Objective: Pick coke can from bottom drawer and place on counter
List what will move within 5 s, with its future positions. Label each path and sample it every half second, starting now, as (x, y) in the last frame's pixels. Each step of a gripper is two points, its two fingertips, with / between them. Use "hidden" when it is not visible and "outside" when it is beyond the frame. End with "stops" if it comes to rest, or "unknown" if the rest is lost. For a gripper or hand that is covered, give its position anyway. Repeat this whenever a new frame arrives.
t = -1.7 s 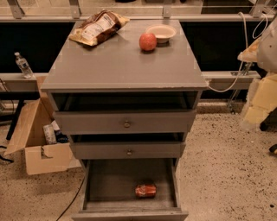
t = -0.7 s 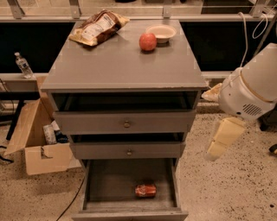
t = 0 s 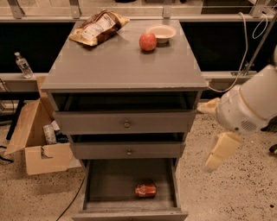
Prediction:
robot gripper with yellow fingers: (197, 108)/(206, 170) (179, 136)/(188, 193) (168, 148)/(175, 202) (164, 153)/(168, 205) (164, 158)/(167, 204) (161, 162)/(164, 203) (158, 164)/(161, 203) (155, 165)/(160, 204) (152, 167)/(158, 204) (149, 168)/(153, 203) (147, 171)/(150, 202)

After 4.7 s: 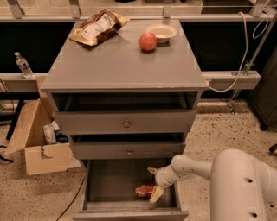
red coke can: (145, 191) (145, 191) (145, 191) (145, 191) (145, 192) (147, 190) (155, 184) (159, 183) (162, 181) (166, 177) (172, 170)
robot gripper with yellow fingers: (148, 169)/(151, 202) (147, 173)/(150, 202) (146, 177)/(148, 201) (145, 182)/(146, 200) (145, 184)/(145, 199) (147, 182)/(148, 197) (154, 176)/(157, 192) (157, 174)/(161, 191) (159, 172)/(164, 190) (162, 168)/(168, 187) (169, 161)/(174, 180)

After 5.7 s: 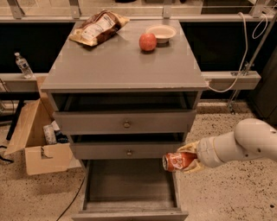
red coke can: (180, 161) (193, 131) (206, 98) (199, 86) (191, 74) (183, 63) (175, 52) (157, 47) (139, 48) (128, 53) (120, 56)
robot gripper with yellow fingers: (177, 151)/(183, 172) (191, 120)/(196, 142) (204, 88)/(207, 110) (197, 74)/(201, 97) (190, 62)/(193, 85) (183, 51)/(185, 73) (176, 40)/(177, 62) (158, 35)/(157, 57) (140, 38)/(138, 58) (130, 43)/(127, 62) (122, 46)/(119, 64)

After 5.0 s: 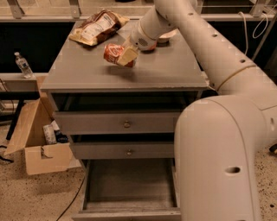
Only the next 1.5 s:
red coke can: (120, 56) (123, 59) (125, 60) (125, 60)
robot gripper with yellow fingers: (122, 46)/(119, 64) (119, 37)/(117, 67) (132, 32)/(128, 69) (145, 31)/(140, 70)

